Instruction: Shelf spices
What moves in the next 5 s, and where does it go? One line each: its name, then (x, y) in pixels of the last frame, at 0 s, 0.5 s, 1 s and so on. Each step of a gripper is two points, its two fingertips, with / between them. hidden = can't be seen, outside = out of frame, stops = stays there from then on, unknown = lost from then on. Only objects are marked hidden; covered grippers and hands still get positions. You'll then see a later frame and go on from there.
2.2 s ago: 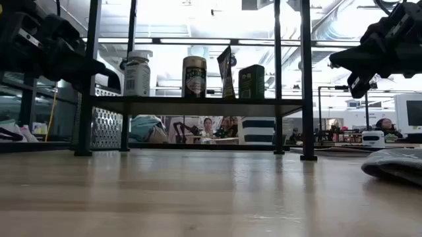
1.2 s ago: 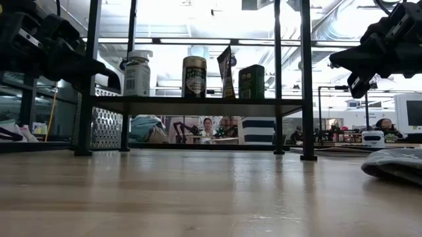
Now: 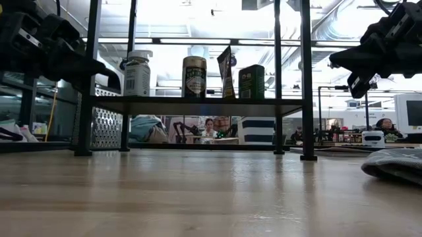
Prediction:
green spice tin: (251, 82) (251, 82) (251, 82) (251, 82) (253, 83) (253, 83) (253, 83) (253, 83) (253, 83) (259, 83) (271, 82)
brown spice pouch: (226, 73) (226, 73) (226, 73) (226, 73) (228, 74) (228, 74) (228, 74) (228, 74) (228, 74) (234, 74) (247, 73)
seasoning jar with tan lid: (194, 78) (194, 78) (194, 78) (195, 78) (196, 79) (196, 79) (196, 79) (196, 79) (196, 79) (202, 78) (212, 77)
white-labelled spice bottle: (137, 74) (137, 74) (137, 74) (138, 75) (140, 76) (140, 76) (140, 76) (140, 76) (140, 76) (145, 75) (155, 73)
black metal shelf rack: (198, 78) (198, 78) (198, 78) (199, 78) (202, 78) (202, 78) (202, 78) (202, 78) (202, 78) (208, 78) (220, 78)
robot's left gripper: (103, 60)/(103, 60) (103, 60)/(103, 60) (103, 60)/(103, 60) (104, 60)/(104, 60) (110, 50)/(110, 50) outside outside outside (90, 16)/(90, 16) (110, 29)/(110, 29) (117, 21)/(117, 21)
robot's right gripper: (330, 59)/(330, 59) (330, 59)/(330, 59) outside outside outside outside outside outside (337, 27)/(337, 27) (318, 44)/(318, 44) (320, 40)/(320, 40)

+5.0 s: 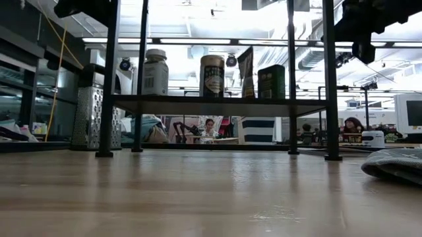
white-labelled spice bottle: (155, 73) (154, 70) (153, 68) (153, 68) (157, 68) (162, 69) (167, 70) stops
robot's left gripper: (117, 21)/(117, 21) (109, 12)/(109, 12) (96, 7)/(96, 7) (104, 16)/(104, 16) (106, 14)/(106, 14) outside outside outside outside outside outside
robot's right gripper: (320, 40)/(320, 40) (317, 31)/(317, 31) (341, 34)/(341, 34) (337, 22)/(337, 22) (325, 43)/(325, 43) (315, 55)/(315, 55) (290, 39)/(290, 39) (280, 52)/(280, 53) (265, 54)/(275, 59) (264, 74)/(275, 75) (259, 91)/(268, 92)

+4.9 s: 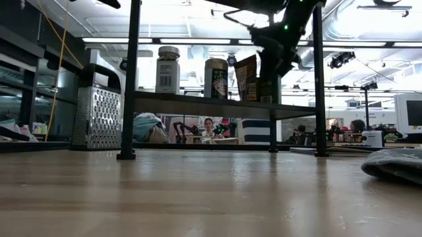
green spice tin: (268, 90) (276, 62) (285, 34) (283, 35) (266, 80) (249, 125) (246, 134) stops
brown spice pouch: (247, 79) (257, 77) (267, 74) (274, 73) (274, 73) (275, 73) (275, 73) (275, 73) (278, 73) (280, 73) (284, 77)
seasoning jar with tan lid: (216, 80) (226, 78) (235, 76) (241, 75) stops
white-labelled spice bottle: (168, 70) (176, 69) (184, 68) (189, 67) stops
black metal shelf rack: (223, 78) (233, 77) (243, 77) (249, 76) stops
robot's right gripper: (259, 86)/(269, 88) (271, 85)/(274, 86) (311, 30)/(314, 37) (295, 15)/(291, 26) (245, 79)/(239, 87) (241, 68)/(240, 77) (300, 44)/(321, 45) (298, 53)/(319, 56) (278, 60)/(295, 62) (270, 65)/(287, 68) (271, 68)/(272, 69)

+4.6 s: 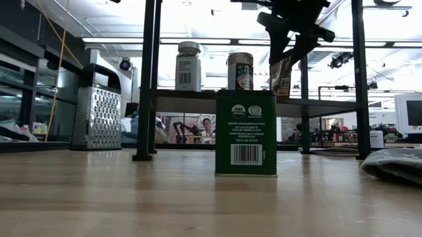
brown spice pouch: (280, 73) (286, 78) (291, 84) (296, 89) (295, 101) (293, 113) (292, 120) stops
seasoning jar with tan lid: (241, 75) (241, 75) (241, 75) (241, 75) (241, 75) (241, 75) (241, 75) (241, 75) (239, 75) (232, 77) (226, 78)
white-labelled spice bottle: (189, 67) (189, 67) (189, 67) (189, 67) (189, 67) (189, 67) (189, 67) (189, 67) (187, 68) (180, 71) (172, 74)
black metal shelf rack: (249, 76) (249, 76) (249, 76) (249, 76) (249, 76) (249, 76) (249, 76) (249, 76) (248, 77) (240, 77) (233, 78)
robot's left gripper: outside outside outside outside outside outside outside outside outside outside (142, 2)/(142, 2)
robot's right gripper: (271, 66)/(286, 69) (269, 67)/(270, 67) outside (291, 68)/(291, 68) (277, 83)/(277, 83) (273, 78)/(284, 86) (267, 48)/(276, 56) (271, 51)/(284, 56) (269, 50)/(283, 55) (266, 50)/(281, 55) (261, 38)/(275, 45)

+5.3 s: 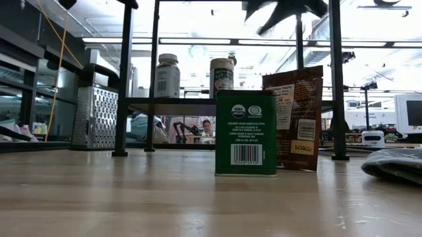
seasoning jar with tan lid: (222, 79) (222, 79) (222, 79) (231, 78) (246, 74) (252, 72) (252, 72) (252, 72) (251, 72) (251, 71) (253, 66)
white-labelled spice bottle: (167, 76) (167, 76) (167, 76) (178, 73) (196, 65) (204, 60) stops
black metal shelf rack: (229, 78) (229, 78) (229, 78) (239, 78) (254, 76) (260, 75) stops
robot's left gripper: outside outside (116, 9)/(116, 9) outside outside outside outside outside stops
robot's right gripper: (243, 25)/(257, 35) (240, 11)/(253, 24) (247, 4)/(261, 19) outside/(269, 1) (254, 7)/(268, 17) (251, 27)/(268, 35) (242, 35)/(267, 47) (241, 44)/(266, 53) (237, 58)/(261, 67) (232, 67)/(256, 75) (234, 69)/(253, 75)

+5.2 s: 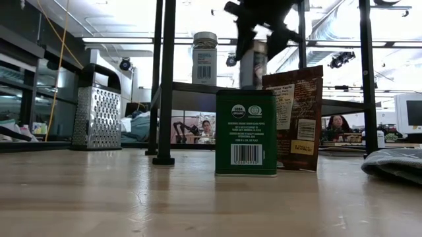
seasoning jar with tan lid: (253, 65) (289, 12) (332, 44) (340, 73) (339, 102) (338, 124) stops
white-labelled spice bottle: (204, 60) (204, 60) (204, 60) (204, 60) (204, 60) (205, 60) (206, 62) (207, 64) (207, 64) (208, 59) (208, 51)
robot's right gripper: (237, 62)/(256, 68) outside/(287, 6) (321, 30)/(344, 37) (315, 86)/(342, 90) (300, 91)/(338, 99) (259, 8)/(288, 24) (205, 13)/(225, 34) (199, 26)/(215, 44) (201, 41)/(219, 54) (195, 58)/(209, 67) (217, 11)/(225, 22)

